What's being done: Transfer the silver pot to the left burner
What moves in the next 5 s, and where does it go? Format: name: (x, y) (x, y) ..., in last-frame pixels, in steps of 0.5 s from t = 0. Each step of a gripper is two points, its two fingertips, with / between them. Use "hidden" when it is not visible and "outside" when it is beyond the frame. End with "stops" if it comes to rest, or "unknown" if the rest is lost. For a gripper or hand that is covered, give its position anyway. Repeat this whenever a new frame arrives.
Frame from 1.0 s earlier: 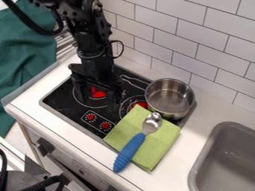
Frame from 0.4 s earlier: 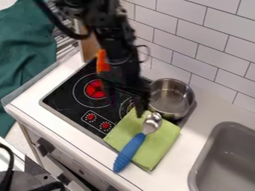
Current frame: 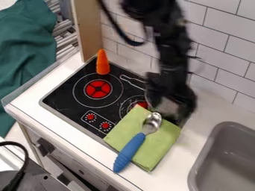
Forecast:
silver pot: (168, 98) (168, 98) (168, 98) (168, 98) (167, 98) (162, 98) (163, 95) (160, 84) (122, 78) (99, 85) (85, 89)
blue-handled spoon: (137, 142) (137, 142) (137, 142) (137, 142) (137, 142) (135, 144) (134, 147) stops
black gripper: (153, 107)/(180, 121) (173, 108)/(197, 125) (175, 106)/(199, 122) (173, 113)/(193, 128) (178, 115)/(186, 122) (176, 114)/(182, 120) (177, 108)/(182, 114) (175, 97)/(180, 102) (138, 88)/(143, 93) (113, 94)/(119, 98) (99, 98)/(104, 102)

